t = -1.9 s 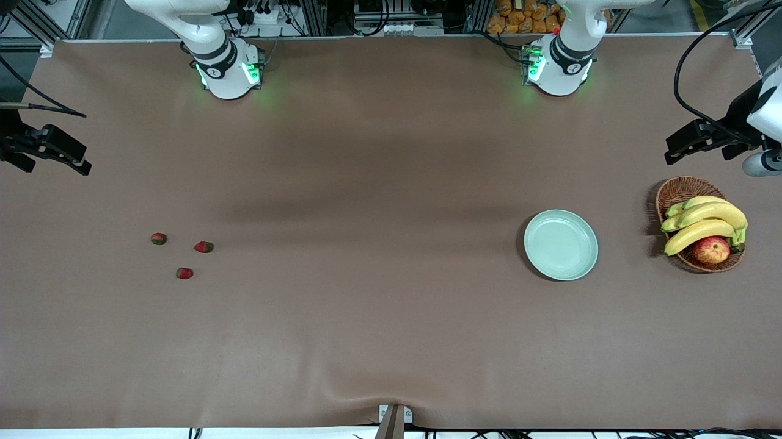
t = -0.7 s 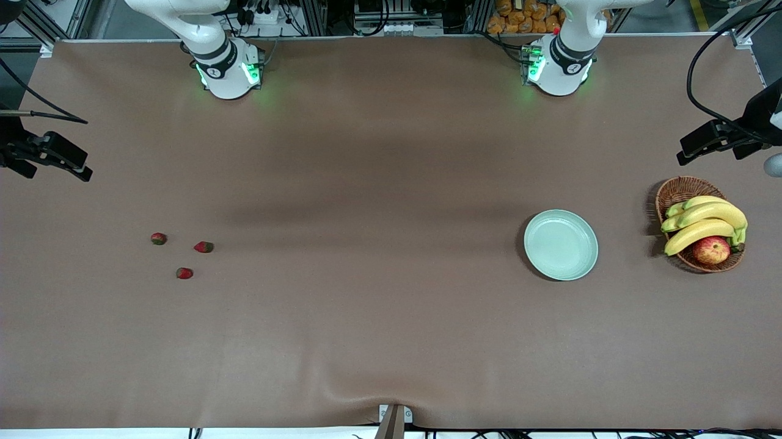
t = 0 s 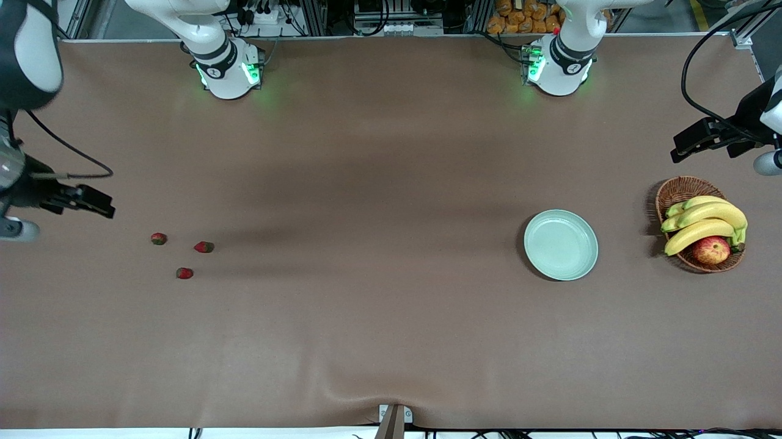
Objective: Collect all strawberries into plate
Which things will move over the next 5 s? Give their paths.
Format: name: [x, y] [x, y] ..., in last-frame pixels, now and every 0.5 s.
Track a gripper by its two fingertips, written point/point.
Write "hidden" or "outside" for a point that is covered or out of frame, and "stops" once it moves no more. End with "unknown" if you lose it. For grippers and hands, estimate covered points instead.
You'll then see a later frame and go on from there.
red strawberry: [184, 273] [184, 273] [184, 273] [184, 273] [184, 273] [184, 273] [188, 274] [260, 276] [353, 269] [420, 250] hidden
robot's right gripper: [65, 210]/[111, 213] [91, 236]/[131, 241] [125, 259]/[159, 266] [153, 271]/[181, 277] [165, 273]/[187, 278] [177, 275]/[189, 278] [181, 276]/[192, 279] [246, 276]/[256, 283] [347, 270]/[354, 280] [424, 245]/[430, 253] [441, 224]/[453, 239]

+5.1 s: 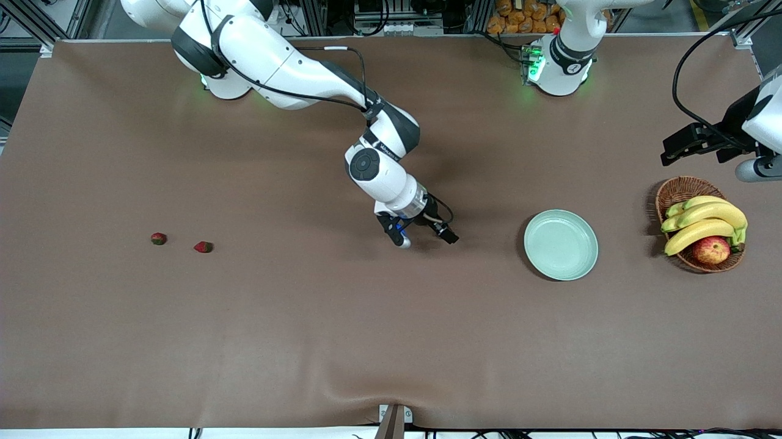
robot's left gripper: [665, 162]/[716, 158] [664, 162]/[716, 159] [658, 165]/[709, 161] [573, 189]/[619, 190] [473, 197]/[512, 206] [434, 204]/[466, 216] [439, 209]/[466, 223] [442, 214]/[467, 230] [445, 217]/[469, 234] [444, 225]/[465, 242] [444, 225]/[462, 240]
robot's right gripper: [440, 221]/[456, 239] [396, 241]/[414, 265] [327, 243]/[353, 265] [245, 242]/[278, 253] [193, 242]/[227, 248] [183, 245]/[215, 248] [175, 248]/[206, 250] [183, 250]/[210, 251] [193, 247]/[212, 248] [197, 248]/[209, 248] [192, 254]/[203, 255]

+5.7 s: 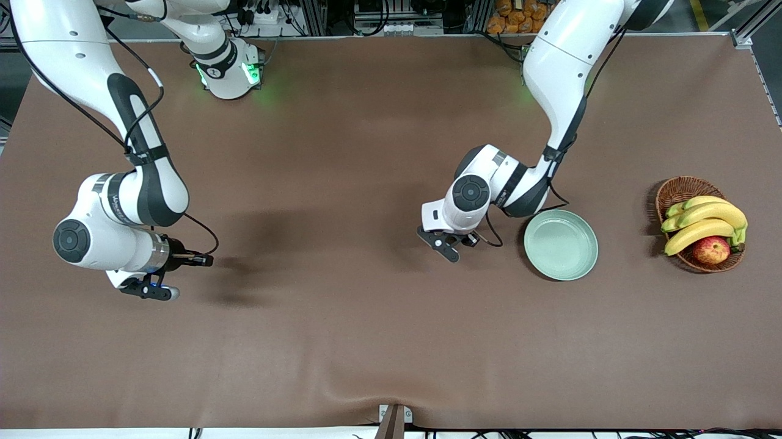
robot's left gripper: [448, 231]/[457, 238] [493, 237]/[503, 243] [575, 242]/[586, 248] [576, 246]/[587, 251] [582, 251]/[613, 265] [624, 244]/[668, 259] [642, 238]/[690, 246] [572, 243]/[615, 242] [486, 244]/[522, 233] [439, 234]/[464, 213] [428, 242]/[446, 217]
robot's right gripper: [199, 259]/[210, 261] [240, 256]/[250, 260] [319, 249]/[328, 257] [388, 247]/[395, 255] [437, 228]/[444, 236] [438, 221]/[451, 235] [411, 234]/[429, 256] [336, 243]/[360, 265] [249, 242]/[279, 257] [165, 243]/[197, 248] [126, 244]/[159, 244]

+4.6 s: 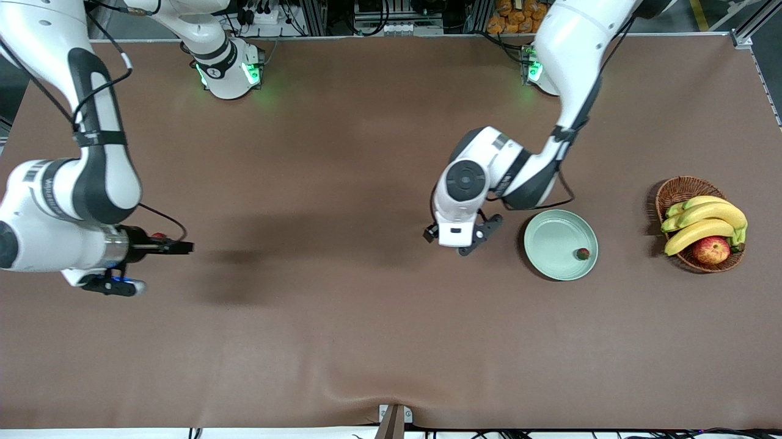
robot's left gripper: [436, 235]/[460, 212] [428, 242]/[446, 217] [431, 237]/[442, 222] [453, 251]/[460, 242] [542, 264]/[551, 256] [557, 252]/[567, 245] [559, 266]/[589, 248] [584, 265]/[621, 252] [598, 264]/[636, 252] [595, 263]/[633, 251] [591, 260]/[629, 249]
robot's right gripper: [158, 243]/[191, 247] [126, 244]/[159, 244] [132, 241]/[164, 240] [136, 238]/[162, 237] [145, 237]/[167, 236] [156, 238]/[165, 238] [173, 255]/[182, 256] [240, 256]/[249, 260] [323, 252]/[331, 259] [384, 247]/[391, 254] [417, 238]/[423, 245]

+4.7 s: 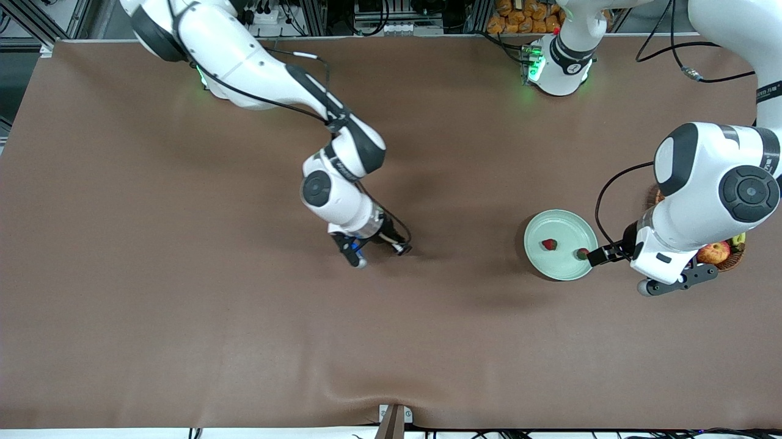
robot's left gripper: [595, 262]/[633, 251] [586, 259]/[624, 249] [568, 257]/[606, 248] [528, 251]/[564, 240] [458, 239]/[492, 228] [427, 236]/[461, 232] [421, 242]/[449, 240] [422, 244]/[446, 243] [427, 246]/[440, 245] [444, 259]/[455, 258] [521, 264]/[534, 262]
robot's right gripper: [403, 242]/[409, 249] [418, 237]/[426, 245] [411, 237]/[429, 257] [345, 245]/[365, 272] [254, 241]/[280, 266] [166, 249]/[200, 259] [112, 212]/[153, 219] [86, 172]/[129, 175] [47, 178]/[93, 182] [45, 171]/[93, 174] [41, 170]/[90, 174]

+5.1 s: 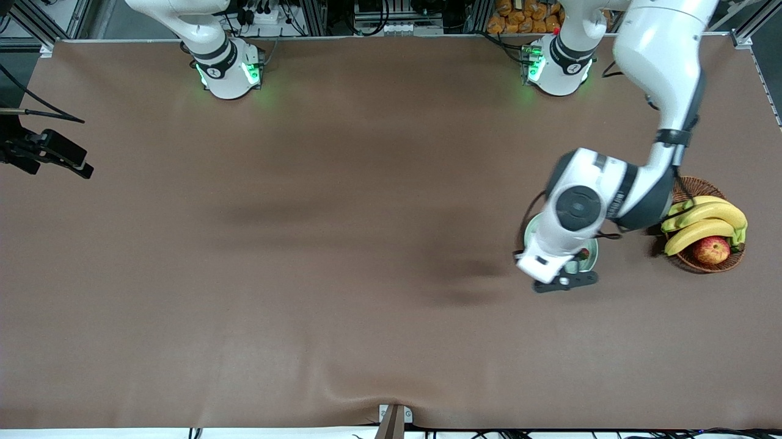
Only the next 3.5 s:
robot's left gripper: [533, 264]/[545, 261] [565, 249]/[577, 247] [571, 264]/[608, 256] [610, 252]/[654, 241] [644, 221]/[692, 216] [651, 160]/[702, 158] [640, 143]/[691, 142] [645, 143]/[696, 141]

